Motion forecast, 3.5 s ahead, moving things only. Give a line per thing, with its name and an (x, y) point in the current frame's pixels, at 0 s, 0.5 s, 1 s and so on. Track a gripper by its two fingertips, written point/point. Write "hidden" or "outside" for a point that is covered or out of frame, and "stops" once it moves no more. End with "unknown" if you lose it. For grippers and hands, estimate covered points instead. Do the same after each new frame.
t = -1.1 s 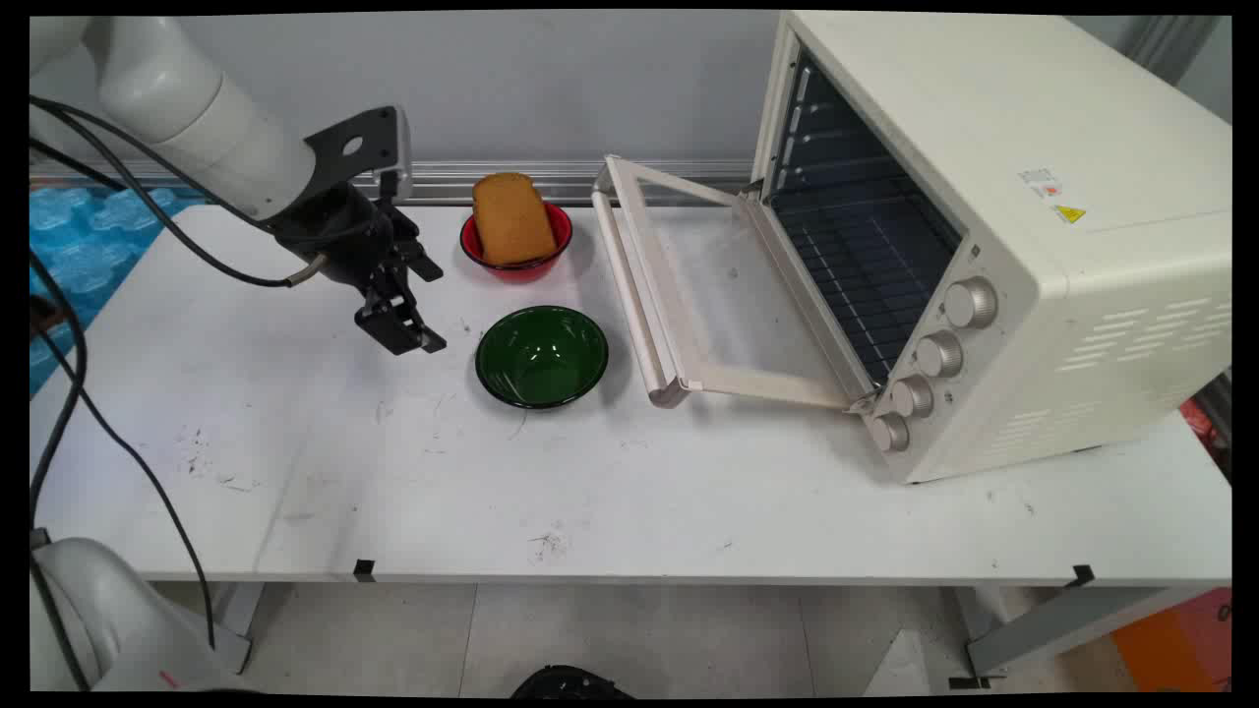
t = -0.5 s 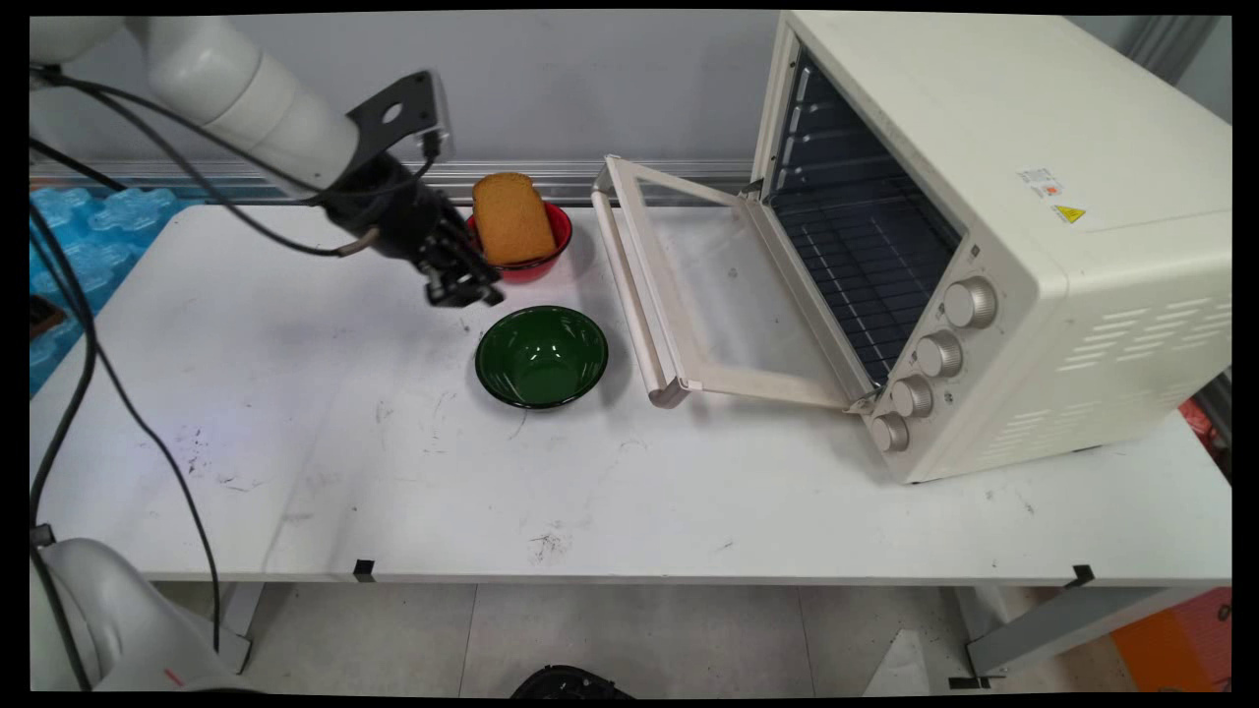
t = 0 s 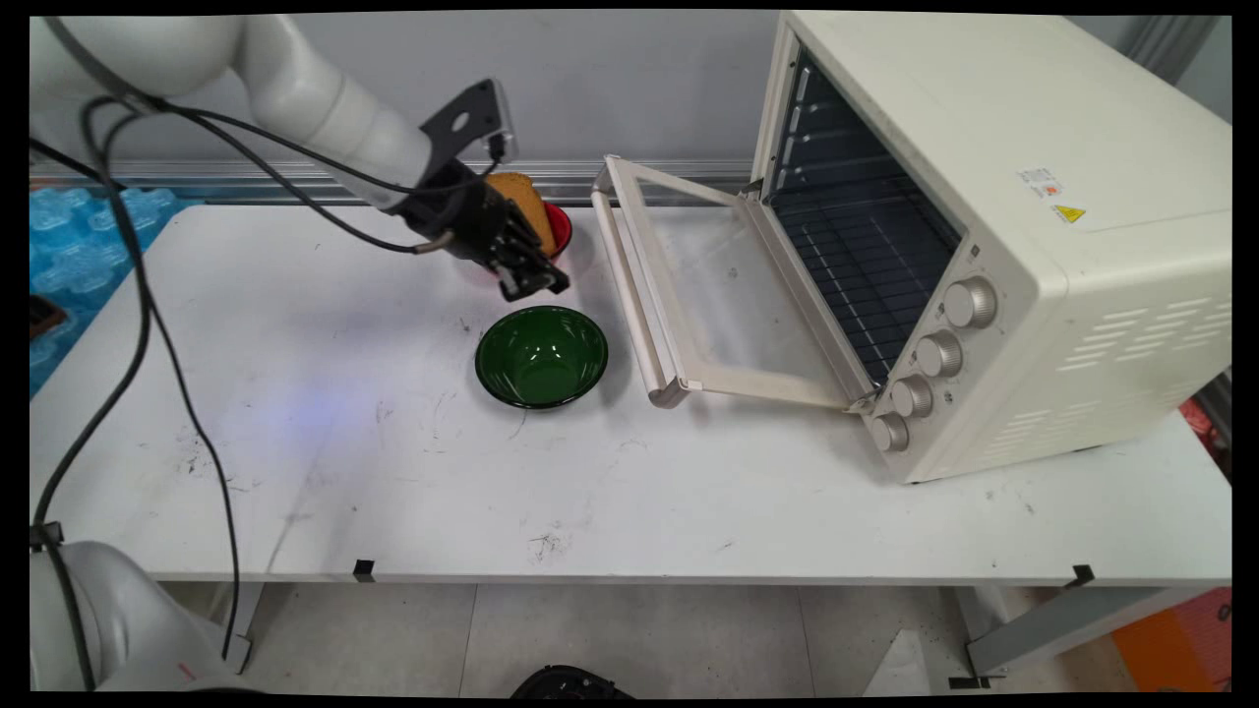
cream oven door with glass window: (722, 287) (722, 287) (722, 287) (725, 282) (729, 276) (743, 262) (764, 246) (804, 223)
black robot gripper: (565, 283)/(511, 295) (586, 290)/(535, 301) (607, 296)/(559, 308) (623, 291)/(576, 304) (637, 284)/(592, 298) (657, 268)/(612, 280) (691, 244)/(646, 256) (711, 227)/(665, 239)

